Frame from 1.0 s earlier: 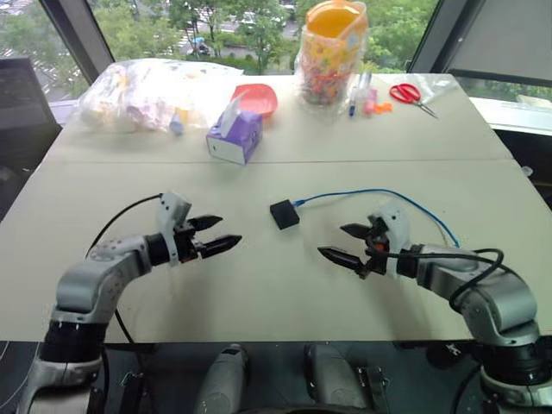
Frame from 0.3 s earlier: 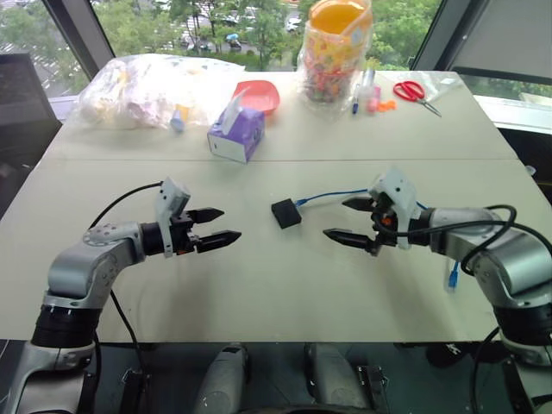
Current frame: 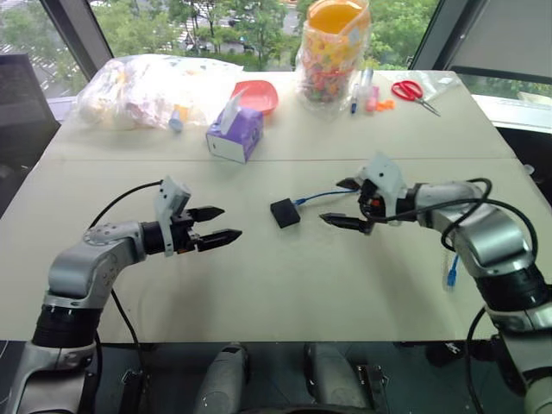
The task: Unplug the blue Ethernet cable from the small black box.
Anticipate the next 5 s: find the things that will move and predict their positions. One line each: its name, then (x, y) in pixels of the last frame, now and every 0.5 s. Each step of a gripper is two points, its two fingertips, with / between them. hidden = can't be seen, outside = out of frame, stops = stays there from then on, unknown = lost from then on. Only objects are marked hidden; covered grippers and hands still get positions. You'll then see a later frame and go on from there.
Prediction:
small black box: (285, 214) (276, 209) (264, 201) (268, 172) (260, 174) (256, 185) (250, 202) stops
blue Ethernet cable: (403, 204) (395, 200) (386, 198) (394, 191) (392, 197) (388, 204) (385, 216) stops
left gripper: (225, 210)/(242, 232) (222, 207)/(242, 229) (214, 206)/(236, 228) (224, 186)/(246, 206) (251, 173)/(262, 190) (261, 186)/(265, 195) (255, 202)/(258, 213) stops
right gripper: (336, 184)/(318, 216) (307, 181)/(294, 201) (285, 197)/(282, 203) (292, 164)/(290, 168) (285, 163)/(284, 170) (281, 170)/(280, 182) (283, 172)/(273, 210) (277, 187)/(265, 218) (271, 189)/(262, 215) (268, 191)/(262, 207) (270, 199)/(266, 206)

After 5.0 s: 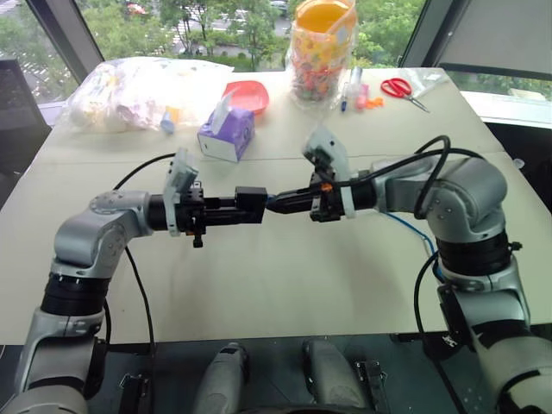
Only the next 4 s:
small black box: (250, 204) (250, 201) (251, 202) (251, 204) (251, 206) (248, 211) (241, 217) (255, 201) (252, 205)
blue Ethernet cable: (386, 217) (387, 217) (387, 217) (388, 219) (389, 220) (393, 223) (410, 226) (413, 210) (412, 210)
left gripper: (256, 204)/(259, 216) (256, 201)/(258, 212) (256, 201)/(259, 213) (256, 203)/(259, 216) (256, 206)/(259, 218) (254, 210)/(256, 223) (246, 216)/(247, 229) (255, 199)/(261, 211) (242, 199)/(257, 220)
right gripper: (270, 199)/(266, 206) (272, 197)/(266, 213) (276, 191)/(270, 205) (275, 194)/(270, 206) (274, 198)/(269, 207) (280, 205)/(276, 213) (313, 218)/(306, 227) (334, 182)/(313, 198) (347, 199)/(322, 215)

